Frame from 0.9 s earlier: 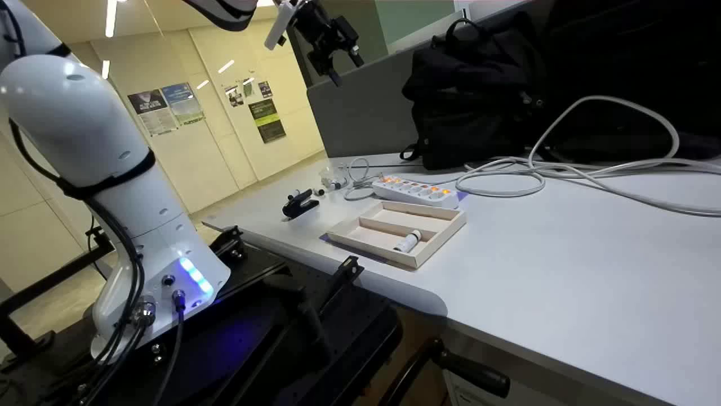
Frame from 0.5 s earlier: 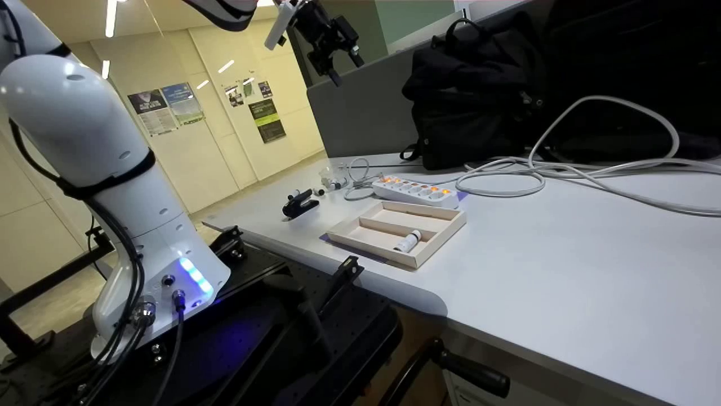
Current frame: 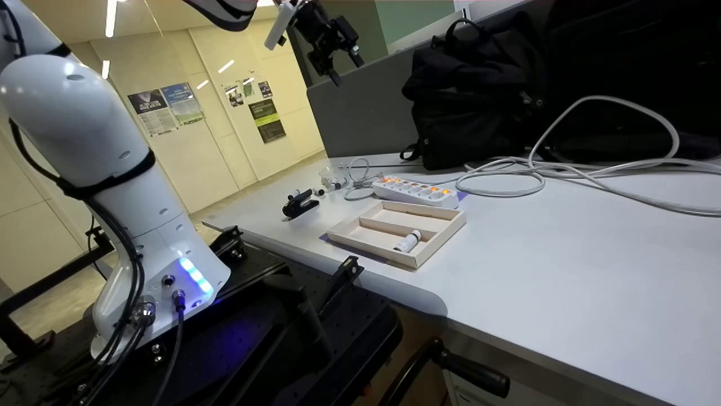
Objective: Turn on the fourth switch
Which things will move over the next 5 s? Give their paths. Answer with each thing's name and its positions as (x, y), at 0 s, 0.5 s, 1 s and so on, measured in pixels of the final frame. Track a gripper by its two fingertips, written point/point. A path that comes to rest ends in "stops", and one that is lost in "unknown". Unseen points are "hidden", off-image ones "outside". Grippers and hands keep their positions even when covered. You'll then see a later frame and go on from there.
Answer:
gripper: (361, 65)/(342, 83) (368, 69)/(348, 85) (391, 111)/(381, 117) (394, 145)/(394, 145) (397, 146)/(396, 146) (402, 149)/(402, 149) (408, 173)/(408, 173) (415, 180)/(415, 180) stops

